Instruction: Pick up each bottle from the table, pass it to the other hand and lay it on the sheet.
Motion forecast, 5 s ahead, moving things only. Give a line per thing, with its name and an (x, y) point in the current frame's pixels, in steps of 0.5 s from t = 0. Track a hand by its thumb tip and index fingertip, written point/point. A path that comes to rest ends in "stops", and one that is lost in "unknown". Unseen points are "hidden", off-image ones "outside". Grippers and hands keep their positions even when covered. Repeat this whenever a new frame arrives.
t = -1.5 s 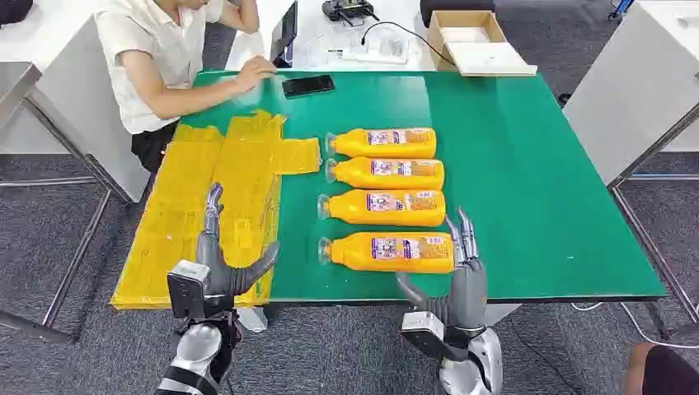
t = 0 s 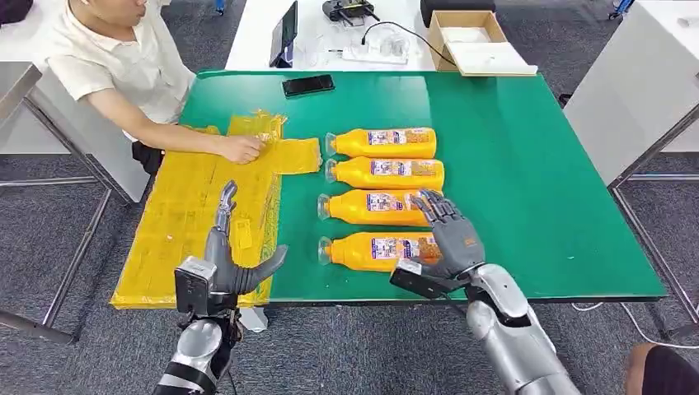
orange detergent bottle: (389, 252) (389, 252) (389, 252) (389, 252) (387, 254) (346, 248) (338, 209) (290, 229) (276, 237) stops
left robot hand: (285, 248)/(233, 182) (288, 251)/(240, 185) (291, 255)/(247, 188) (293, 258)/(252, 190) (293, 258)/(253, 191) (280, 246)/(236, 181) (281, 244)/(239, 179) (288, 251)/(244, 174) (290, 252)/(246, 172) (291, 253)/(248, 172) (283, 255)/(263, 172)
right robot hand: (406, 265)/(412, 197) (410, 265)/(412, 207) (413, 265)/(412, 217) (416, 266)/(412, 226) (416, 272)/(411, 231) (385, 276)/(376, 228) (363, 257)/(376, 202) (314, 284)/(327, 227) (299, 293)/(313, 235) (298, 294)/(312, 237) (300, 291)/(315, 231)

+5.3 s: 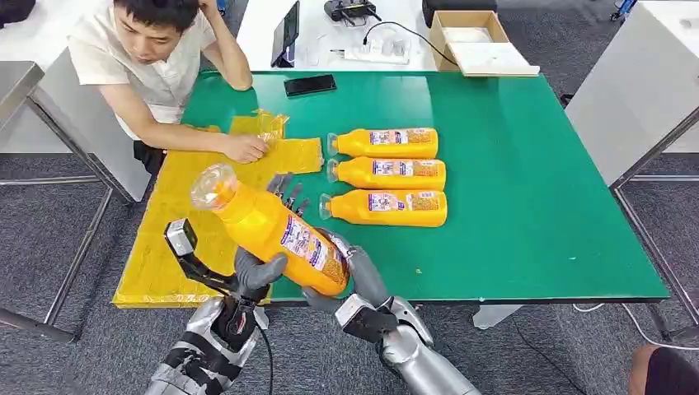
orange detergent bottle: (274, 232) (275, 233) (267, 235) (266, 232) (261, 214) (255, 206) (255, 212) (256, 219) (260, 226) (259, 229) (244, 227)
left robot hand: (284, 258)/(277, 176) (301, 268)/(302, 197) (304, 270)/(300, 212) (306, 262)/(289, 213) (291, 240)/(260, 195) (273, 233)/(246, 188) (263, 239)/(253, 195) (255, 246)/(258, 200) (262, 251)/(263, 198) (271, 249)/(263, 193) (262, 226)/(232, 163)
right robot hand: (304, 290)/(319, 229) (305, 290)/(318, 228) (300, 293)/(310, 227) (301, 301)/(308, 228) (333, 304)/(357, 219) (361, 299)/(394, 208) (377, 292)/(404, 202) (391, 284)/(413, 196) (397, 273)/(417, 192) stops
human hand on the left: (262, 141)/(269, 146) (261, 141)/(268, 145) (261, 140)/(268, 144) (261, 140)/(268, 145) (262, 141)/(268, 146) (262, 142)/(269, 146) (263, 142)/(269, 147) (264, 142)/(270, 147) (264, 142)/(270, 146) (267, 152)/(275, 158) (288, 211)/(300, 224)
human hand on the right: (202, 8)/(197, 0) (198, 10)/(195, 12) (179, 12)/(173, 19) (166, 11)/(156, 19) (181, 10)/(167, 8) (196, 14)/(177, 4) (201, 18)/(180, 6) (209, 21)/(186, 7) (223, 18)/(203, 3) (237, 16)/(221, 1) (258, 16)/(249, 1)

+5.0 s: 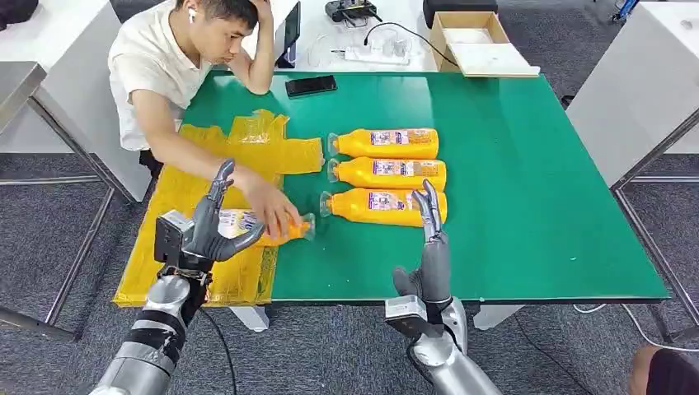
orange detergent bottle: (244, 227) (237, 225) (233, 224) (234, 207) (240, 122) stops
orange detergent bottle: (384, 207) (392, 227) (395, 233) (394, 231) (393, 230) (375, 237) (357, 244) (345, 226) (341, 204) (294, 213) (253, 229)
left robot hand: (262, 226)/(232, 163) (222, 210)/(149, 152) (208, 205)/(118, 147) (215, 208)/(126, 145) (228, 210)/(154, 143) (227, 210)/(153, 144) (226, 211)/(152, 145) (219, 218)/(135, 148) (241, 248)/(178, 157) (287, 274)/(249, 178) (294, 273)/(261, 181)
right robot hand: (398, 270)/(415, 192) (391, 272)/(406, 205) (394, 263)/(408, 200) (405, 251)/(415, 191) (421, 249)/(422, 211) (407, 258)/(406, 217) (394, 267)/(391, 223) (382, 259)/(386, 208) (368, 256)/(385, 198) (324, 276)/(341, 210) (290, 291)/(303, 224)
human hand on the left: (288, 211)/(300, 224) (325, 215)/(337, 228) (312, 212)/(319, 233) (274, 188)/(278, 218) (275, 106)/(284, 129) (275, 125)/(283, 140) (274, 144)/(281, 151) (274, 152)/(281, 155) stops
human hand on the right: (258, 16)/(249, 1) (260, 17)/(251, 1) (258, 17)/(249, 1) (251, 15)/(238, 1) (233, 15)/(210, 1) (229, 17)/(207, 2) (225, 18)/(204, 2) (223, 15)/(208, 1) (220, 10)/(209, 0) (214, 21)/(201, 3) (216, 26)/(205, 4)

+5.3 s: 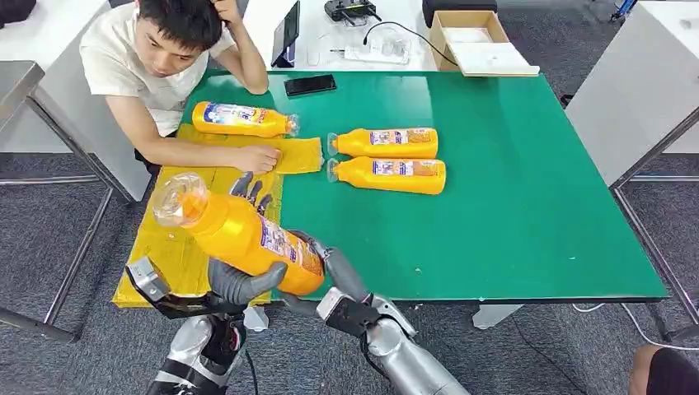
orange detergent bottle: (245, 236) (247, 243) (249, 250) (244, 242) (233, 225) (239, 215) (249, 219) (239, 226) (243, 235) stops
left robot hand: (283, 265)/(249, 173) (279, 268)/(253, 188) (276, 271)/(256, 204) (270, 261)/(254, 201) (263, 243)/(247, 186) (262, 234)/(258, 183) (265, 238)/(275, 192) (265, 246)/(269, 197) (271, 254)/(277, 200) (277, 256)/(277, 193) (268, 232)/(244, 166)
right robot hand: (282, 296)/(293, 232) (300, 308)/(309, 238) (318, 320)/(325, 243) (356, 308)/(364, 232) (406, 280)/(419, 209) (428, 265)/(443, 189) (413, 268)/(427, 181) (408, 270)/(422, 184) (409, 273)/(422, 188) (412, 274)/(425, 191) (414, 277)/(427, 194)
human hand on the left: (274, 151)/(281, 154) (274, 151)/(280, 154) (274, 151)/(280, 155) (274, 151)/(280, 155) (274, 151)/(280, 154) (274, 151)/(280, 154) (274, 151)/(280, 154) (274, 151)/(280, 154) (275, 151)/(281, 155) (275, 152)/(281, 154) (309, 152)/(317, 161)
human hand on the right: (223, 22)/(214, 4) (221, 24)/(208, 14) (219, 26)/(202, 24) (215, 31)/(194, 27) (211, 36)/(184, 25) (211, 35)/(182, 17) (218, 26)/(191, 5) (220, 22)/(201, 3) (222, 22)/(212, 5) (212, 21)/(206, 7) (208, 21)/(204, 7)

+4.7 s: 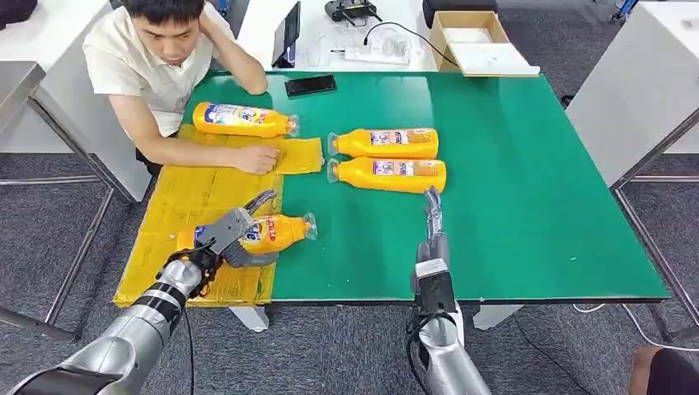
orange detergent bottle: (246, 237) (246, 238) (244, 238) (241, 224) (235, 157) (236, 152) stops
orange detergent bottle: (389, 175) (389, 175) (394, 206) (399, 232) (399, 232) (399, 236) (400, 235) (401, 235) (388, 238) (365, 241) (357, 229)
left robot hand: (276, 256)/(274, 193) (262, 215)/(224, 148) (227, 205)/(160, 142) (201, 199)/(111, 139) (212, 205)/(123, 142) (216, 203)/(130, 139) (219, 202)/(137, 137) (223, 204)/(148, 138) (223, 213)/(150, 146) (219, 225)/(143, 158) (210, 232)/(125, 165)
right robot hand: (414, 275)/(427, 191) (414, 278)/(427, 195) (405, 269)/(423, 200) (399, 264)/(420, 207) (410, 275)/(417, 220) (407, 264)/(417, 212) (404, 258)/(414, 206) (413, 254)/(422, 211) (412, 258)/(416, 217) (399, 267)/(395, 221) (389, 263)/(391, 211)
human hand on the left: (274, 152)/(281, 154) (332, 152)/(342, 166) (319, 181)/(327, 202) (302, 196)/(310, 219) (274, 145)/(283, 163) (259, 171)/(258, 185) (249, 193)/(243, 204) (248, 201)/(241, 211) stops
human hand on the right: (203, 19)/(199, 5) (211, 22)/(208, 8) (213, 24)/(211, 9) (212, 26)/(211, 11) (197, 26)/(202, 9) (197, 29)/(202, 10) (199, 22)/(201, 5) (214, 21)/(215, 4) (219, 28)/(212, 11) (210, 34)/(192, 19) (205, 38)/(180, 24)

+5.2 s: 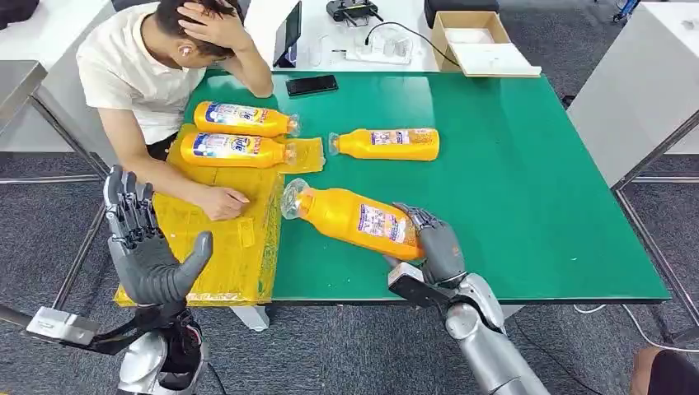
orange detergent bottle: (357, 220) (337, 223) (332, 215) (327, 208) (314, 211) (289, 229) (270, 242) (267, 251) (268, 253) (259, 236) (251, 219)
left robot hand: (205, 234)/(116, 167) (234, 249)/(181, 167) (248, 263)/(203, 170) (263, 276)/(225, 174) (276, 284)/(245, 178) (287, 282)/(262, 183) (291, 281)/(268, 184) (282, 282)/(260, 195) (274, 276)/(259, 211) (275, 259)/(262, 201) (275, 242)/(265, 191)
right robot hand: (386, 258)/(394, 204) (363, 263)/(376, 205) (351, 260)/(369, 203) (340, 256)/(362, 200) (327, 260)/(349, 203) (310, 276)/(326, 214) (295, 290)/(307, 226) (288, 302)/(298, 239) (301, 307)/(309, 242) (327, 298)/(337, 230) (354, 289)/(366, 218)
human hand on the left: (249, 200)/(242, 208) (249, 201)/(242, 210) (239, 197)/(235, 208) (230, 193)/(227, 207) (218, 194)/(215, 209) (203, 202)/(198, 215) (193, 206)/(187, 219) (194, 206)/(188, 219) (189, 207)/(184, 217) (172, 202)/(166, 213) (155, 197)/(147, 208)
human hand on the right: (204, 39)/(178, 24) (200, 38)/(173, 19) (212, 29)/(191, 11) (225, 19)/(210, 4) (233, 13)/(222, 0) (233, 13)/(223, 0) (235, 12)/(227, 0) (239, 11)/(231, 0) (238, 12)/(230, 1) (235, 15)/(227, 2) (233, 19)/(224, 3)

